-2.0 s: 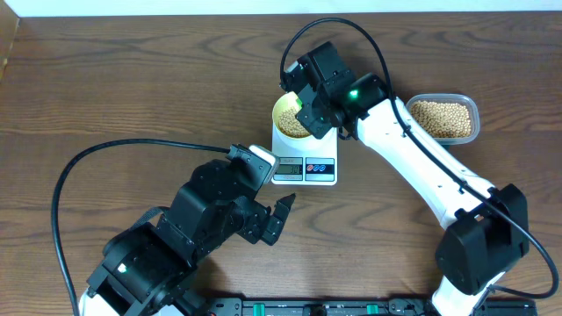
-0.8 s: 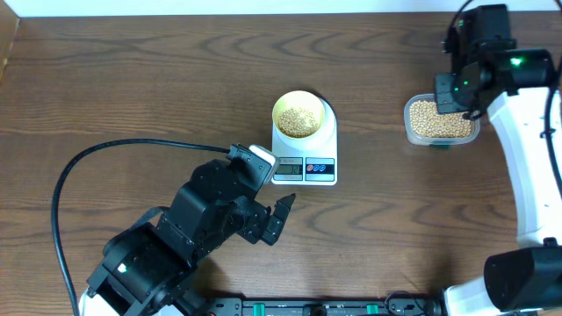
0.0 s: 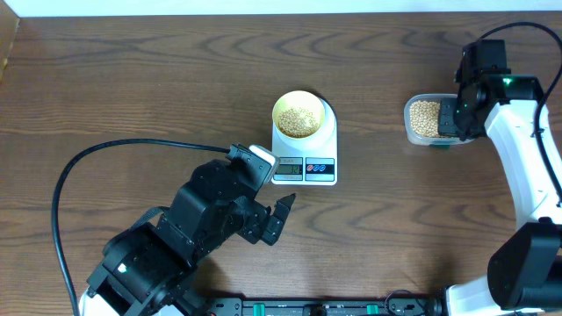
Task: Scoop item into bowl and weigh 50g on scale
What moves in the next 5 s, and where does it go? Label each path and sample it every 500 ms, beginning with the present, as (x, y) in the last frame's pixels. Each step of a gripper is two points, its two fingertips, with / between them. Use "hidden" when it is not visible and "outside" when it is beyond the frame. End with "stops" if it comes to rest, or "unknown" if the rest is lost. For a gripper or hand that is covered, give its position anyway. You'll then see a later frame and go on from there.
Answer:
green measuring scoop: hidden hidden hidden hidden (442, 126) (448, 123) (465, 112) (459, 96) (381, 80) (337, 84) (312, 99)
robot's right gripper: (459, 126)/(459, 126) (451, 131)/(451, 131) (459, 131)/(459, 131) (450, 132)/(450, 132) (448, 130)/(448, 130) (461, 127)/(461, 127) (482, 122)/(482, 122) (477, 108)/(477, 108) (404, 87)/(404, 87) (354, 88)/(354, 88) (331, 103)/(331, 103)

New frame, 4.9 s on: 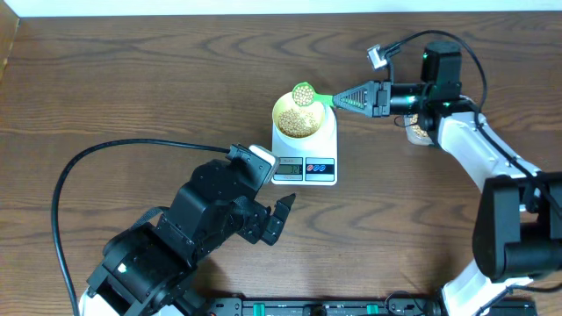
green measuring scoop: (312, 96) (313, 112) (310, 115) (309, 115) (307, 112) (301, 111) (297, 114) (296, 114) (299, 113) (305, 105) (309, 100)
robot's right gripper: (333, 99)/(333, 99) (331, 114)/(331, 114) (333, 121)/(333, 121) (323, 114)/(323, 114) (315, 112)/(315, 112) (313, 108)/(313, 108) (306, 116)/(306, 116) (307, 117)/(307, 117) (309, 120)/(309, 120) (316, 116)/(316, 116) (319, 105)/(319, 105)

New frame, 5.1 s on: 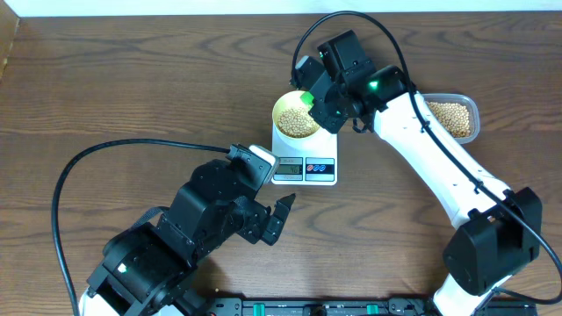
green measuring scoop: (309, 100) (304, 104) (305, 94) (360, 101) (416, 108) (472, 115) (465, 118) (458, 121) (443, 128) (443, 124) (436, 115)
robot's right gripper: (319, 106)/(319, 106) (315, 108)/(315, 108) (317, 97)/(317, 97) (414, 86)/(414, 86) (459, 101)/(459, 101) (472, 109)/(472, 109) (466, 113)/(466, 113) (455, 121)/(455, 121) (444, 123)/(444, 123) (451, 122)/(451, 122) (448, 115)/(448, 115)

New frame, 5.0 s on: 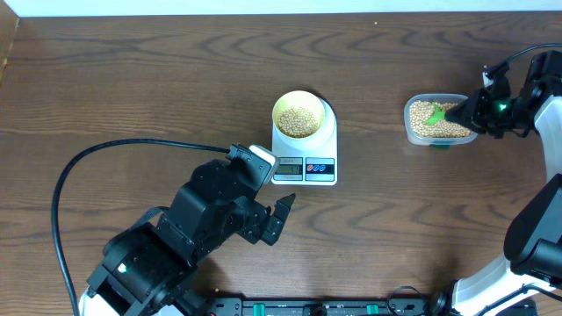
green measuring scoop: (436, 115) (445, 113) (449, 114) (428, 89) (363, 81) (340, 86) (329, 94) (318, 103) (311, 110) stops
robot's right gripper: (448, 115)/(448, 115) (458, 115)/(458, 115) (465, 121)/(465, 121) (455, 95)/(455, 95) (383, 82)/(383, 82) (343, 93)/(343, 93) (320, 104)/(320, 104) (330, 104)/(330, 104) (321, 112)/(321, 112) (321, 115)/(321, 115) (323, 104)/(323, 104)

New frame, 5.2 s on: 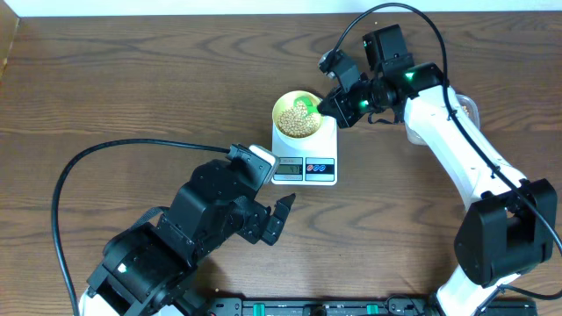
green measuring scoop: (308, 107) (309, 110) (309, 113) (308, 113) (329, 93) (361, 96) (397, 104) (433, 113) (445, 109) hidden hidden
robot's right gripper: (321, 108)/(321, 108) (322, 110)/(322, 110) (322, 113)/(322, 113) (317, 114)/(317, 114) (348, 90)/(348, 90) (404, 82)/(404, 82) (459, 102)/(459, 102) (457, 115)/(457, 115) (451, 105)/(451, 105) (452, 111)/(452, 111) (439, 109)/(439, 109)

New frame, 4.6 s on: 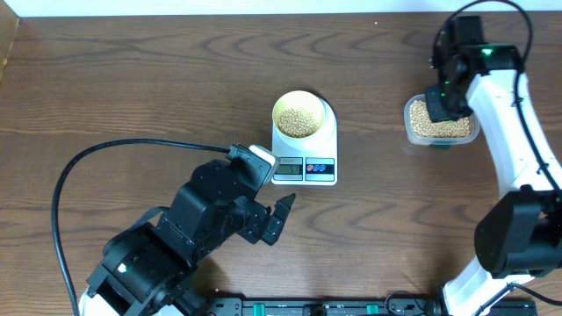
green measuring scoop: hidden hidden (329, 90) (317, 102) (308, 110) (305, 112) (304, 112) (304, 112) (307, 110) (307, 108) (302, 104)
robot's right gripper: (449, 111)/(449, 111) (424, 100)/(424, 100) (337, 92)/(337, 92) (317, 107)/(317, 107) (317, 109)/(317, 109) (314, 113)/(314, 113) (309, 118)/(309, 118) (307, 116)/(307, 116) (322, 106)/(322, 106) (318, 106)/(318, 106) (315, 102)/(315, 102)

